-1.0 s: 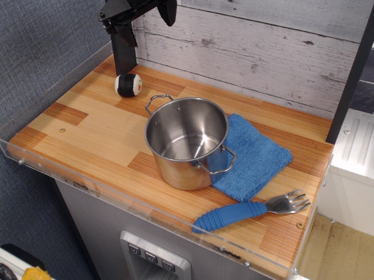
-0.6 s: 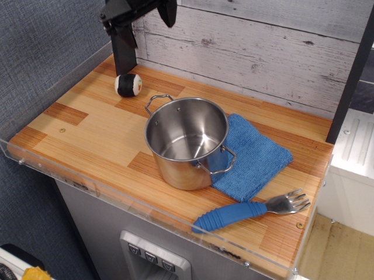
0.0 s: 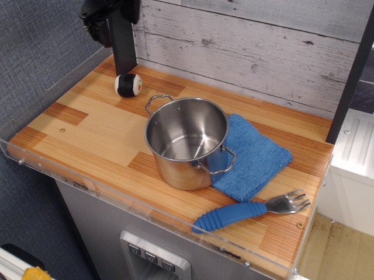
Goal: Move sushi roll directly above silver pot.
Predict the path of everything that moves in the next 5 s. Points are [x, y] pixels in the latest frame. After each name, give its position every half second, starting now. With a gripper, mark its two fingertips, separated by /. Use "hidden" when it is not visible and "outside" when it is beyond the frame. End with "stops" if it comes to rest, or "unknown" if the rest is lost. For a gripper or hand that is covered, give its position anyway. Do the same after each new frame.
sushi roll: [129, 85] [129, 85] [129, 85] [127, 86] [134, 90] [135, 88] [136, 87] [121, 68] [121, 52] [143, 53] [170, 68]
black gripper: [108, 47]/[135, 23] [102, 61]/[127, 42] [102, 82]/[132, 66] [111, 96]/[142, 83] [119, 104]/[149, 93] [124, 102]/[148, 93] [127, 101]/[147, 91] [113, 83]/[132, 73] [112, 67]/[133, 57] [133, 69]/[156, 59] [160, 84]/[185, 75]

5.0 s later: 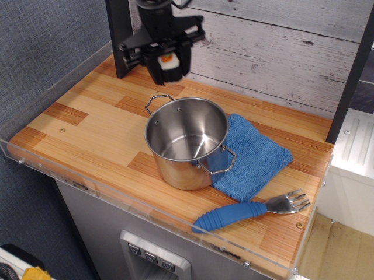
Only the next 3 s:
sushi roll: [170, 68] [196, 88] [206, 123] [206, 123] [206, 129] stops
silver pot: [187, 143] [187, 146] [185, 163] stops
black gripper: [160, 84]/[185, 75] [184, 103]/[212, 96] [193, 134]/[222, 130] [193, 134]/[222, 130] [181, 132]/[222, 125] [174, 92]/[215, 78] [167, 53]/[208, 30]

